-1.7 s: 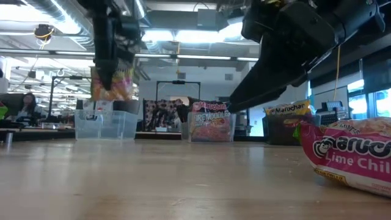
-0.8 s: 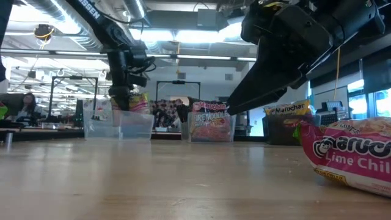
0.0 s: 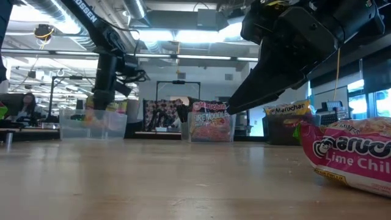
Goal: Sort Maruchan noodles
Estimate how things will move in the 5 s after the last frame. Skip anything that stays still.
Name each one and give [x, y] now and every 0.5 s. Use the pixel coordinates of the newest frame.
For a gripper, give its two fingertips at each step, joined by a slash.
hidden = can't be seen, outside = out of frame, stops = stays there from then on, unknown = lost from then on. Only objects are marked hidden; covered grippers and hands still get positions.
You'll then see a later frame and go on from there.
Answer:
lime chili shrimp ramen packet: [106, 116] [113, 117] [114, 120] stops
lime chili shrimp ramen packet: [362, 156] [362, 156] [362, 156] [362, 156] [362, 156] [362, 156] [362, 156] [362, 156] [356, 156] [343, 155] [330, 154]
clear plastic bin: [93, 125] [97, 125] [100, 125] [102, 125] stops
robot's left gripper: [100, 117]/[100, 118] [109, 120]/[110, 122] [110, 119]/[111, 122] [109, 116]/[111, 120] [110, 116]/[113, 120] [108, 108]/[112, 113] [128, 79]/[134, 78] [168, 33]/[167, 16] [214, 4]/outside [259, 120]/[277, 97] [265, 155]/[288, 133]
robot's right gripper: [226, 105]/[226, 111] [224, 103]/[225, 110] [223, 99]/[223, 108] [224, 99]/[223, 108] [226, 97]/[224, 108] [226, 96]/[224, 108] [232, 94]/[226, 111] [351, 59]/[308, 87] outside outside outside

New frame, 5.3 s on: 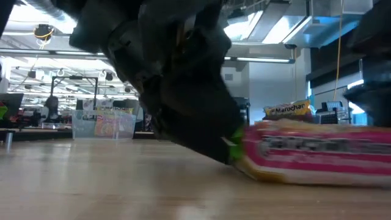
lime chili shrimp ramen packet: [323, 153] [286, 147] [279, 145] [278, 146] [279, 147] [282, 146] [283, 141] [283, 127] [285, 116] [265, 110] [235, 94]
robot's left gripper: [232, 159]/[250, 144] [180, 106]/[188, 98] [199, 85]/[213, 71] [256, 67]/[277, 23] [241, 165]/[261, 167] [238, 167]/[257, 173] [247, 158]/[270, 157] [248, 155]/[271, 154] [247, 155]/[269, 155] [207, 129]/[213, 127] [167, 79]/[166, 70]
robot's right gripper: [362, 178]/[349, 172] [342, 148]/[333, 145] [323, 124]/[312, 125] [272, 125]/[276, 125] [249, 127]/[250, 137] [277, 104]/[272, 139] [296, 122]/[289, 156] [283, 120]/[278, 156] [267, 79]/[254, 122] [261, 105]/[256, 117] [224, 96]/[222, 98]

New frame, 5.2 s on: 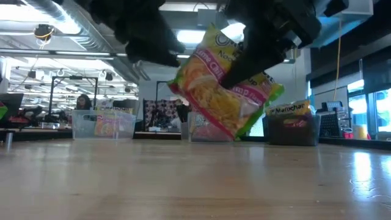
lime chili shrimp ramen packet: [225, 86] [213, 78] [201, 71] [199, 87] [195, 98] [192, 104] [194, 106] [195, 109] [201, 114] [205, 118] [205, 117]
robot's left gripper: [178, 65]/[182, 52] [184, 67]/[183, 48] [128, 78]/[118, 64] [127, 79]/[120, 64] [156, 60]/[153, 43] [179, 81]/[178, 63] [200, 100]/[202, 87] [197, 103]/[199, 93] [193, 110]/[193, 105] stops
robot's right gripper: [221, 86]/[218, 88] [214, 87]/[214, 89] [193, 71]/[195, 74] [185, 88]/[185, 92] [189, 103]/[189, 106] [186, 103]/[186, 106] [190, 106]/[189, 109] [190, 105]/[189, 108] [197, 106]/[195, 111] [236, 76]/[230, 81] [261, 69]/[254, 78]

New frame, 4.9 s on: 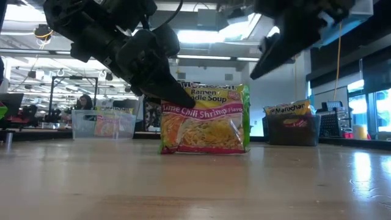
lime chili shrimp ramen packet: [205, 118] [207, 116] [209, 113] [211, 111] [206, 109] [201, 107] [199, 106] [192, 105] [161, 102] [124, 82] [112, 92]
robot's left gripper: [193, 109]/[193, 104] [193, 108]/[194, 104] [193, 108]/[194, 104] [198, 101]/[198, 97] [198, 100]/[199, 92] [208, 94]/[210, 83] [197, 110]/[197, 101] [200, 109]/[200, 105] [160, 108]/[158, 107] [120, 80]/[120, 80] [108, 92]/[108, 94]
robot's right gripper: [261, 69]/[253, 76] [258, 92]/[257, 101] [237, 110]/[236, 123] [204, 121]/[208, 126] [208, 128]/[209, 129] [197, 119]/[199, 119] [194, 117]/[197, 119] [191, 114]/[195, 115] [199, 94]/[203, 100] [205, 116]/[206, 115] [204, 118]/[205, 119]

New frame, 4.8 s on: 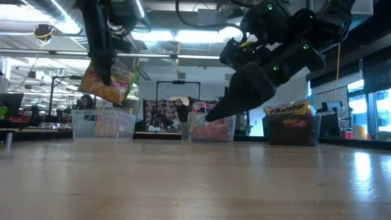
lime chili shrimp ramen packet: [109, 81] [118, 107] [116, 115] [114, 121] stops
lime chili shrimp ramen packet: [1, 112] [1, 112] [1, 112] [1, 112] [1, 112] [1, 112] [1, 112] [1, 112] hidden [86, 153] [152, 147]
robot's left gripper: [109, 83]/[109, 84] [117, 103]/[117, 104] [120, 115]/[121, 115] [113, 118]/[115, 120] [111, 113]/[113, 116] [112, 92]/[114, 96] [125, 59]/[125, 51] [31, 35]/[9, 7] outside [8, 136]/outside [155, 104]/[154, 90]
robot's right gripper: [204, 118]/[205, 119] [204, 118]/[205, 119] [204, 119]/[205, 120] [202, 117]/[203, 118] [202, 117]/[203, 118] [203, 116]/[203, 118] [202, 83]/[199, 99] [217, 57]/[211, 83] [215, 51]/[212, 80] [214, 56]/[212, 82] [231, 47]/[222, 77]

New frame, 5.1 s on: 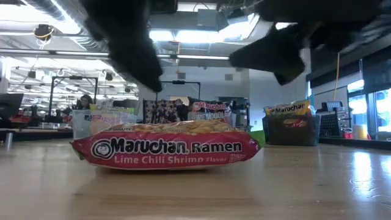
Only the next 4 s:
lime chili shrimp ramen packet: [168, 145] [166, 147] [165, 147] [164, 146] [163, 146] [163, 143] [160, 135] [153, 121] [129, 82]
robot's left gripper: [159, 90]/[159, 76] [175, 106]/[177, 94] [173, 114]/[175, 96] [147, 145]/[153, 123] [147, 142]/[155, 110] [154, 155]/[159, 123] [151, 140]/[150, 118] [158, 112]/[153, 96] [129, 74]/[128, 72]
robot's right gripper: [245, 24]/[228, 63] [197, 105]/[186, 115] [200, 151]/[192, 141] [202, 155]/[194, 143] [198, 151]/[193, 141] [198, 150]/[193, 140] [205, 125]/[194, 124] [249, 66]/[236, 63] [234, 104]/[229, 101]

